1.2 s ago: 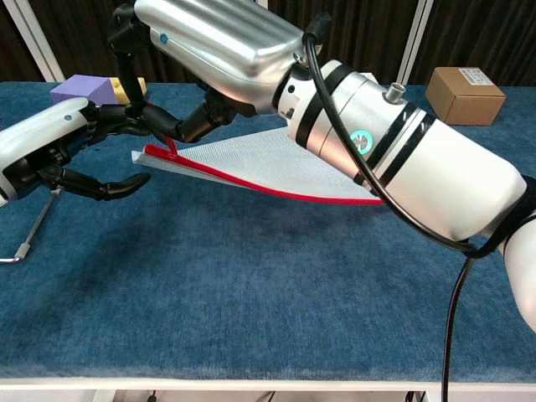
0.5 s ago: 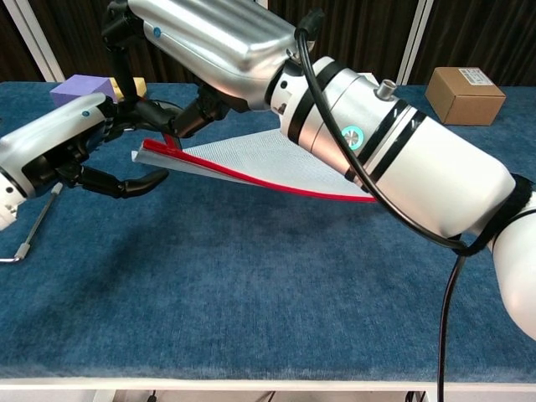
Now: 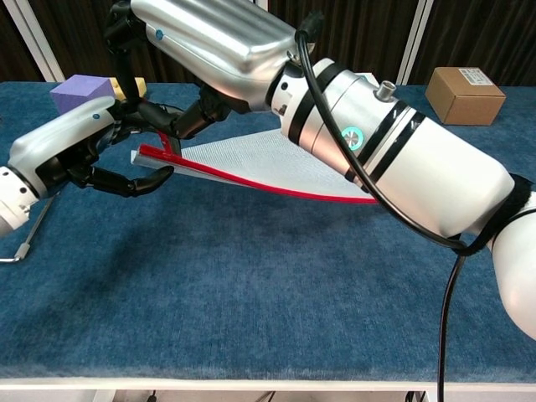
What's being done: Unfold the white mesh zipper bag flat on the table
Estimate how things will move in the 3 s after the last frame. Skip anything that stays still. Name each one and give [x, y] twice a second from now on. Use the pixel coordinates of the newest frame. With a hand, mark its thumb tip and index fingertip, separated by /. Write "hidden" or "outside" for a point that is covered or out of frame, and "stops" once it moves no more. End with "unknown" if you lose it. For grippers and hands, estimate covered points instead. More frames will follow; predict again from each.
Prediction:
white mesh bag with red zipper: [273, 163] [261, 161] [236, 157] [211, 156] [191, 151] [215, 193] [202, 197]
left robot hand: [173, 169]/[178, 152] [161, 147]/[186, 118] [137, 123]/[171, 102] [109, 111]/[143, 93] [84, 115]/[114, 95] [75, 144]/[95, 90] outside
right robot hand: [141, 108]/[135, 103] [179, 123]/[172, 118] [229, 145]/[222, 142] [309, 162]/[303, 159] [441, 183]/[438, 178] [410, 193]/[390, 168] outside

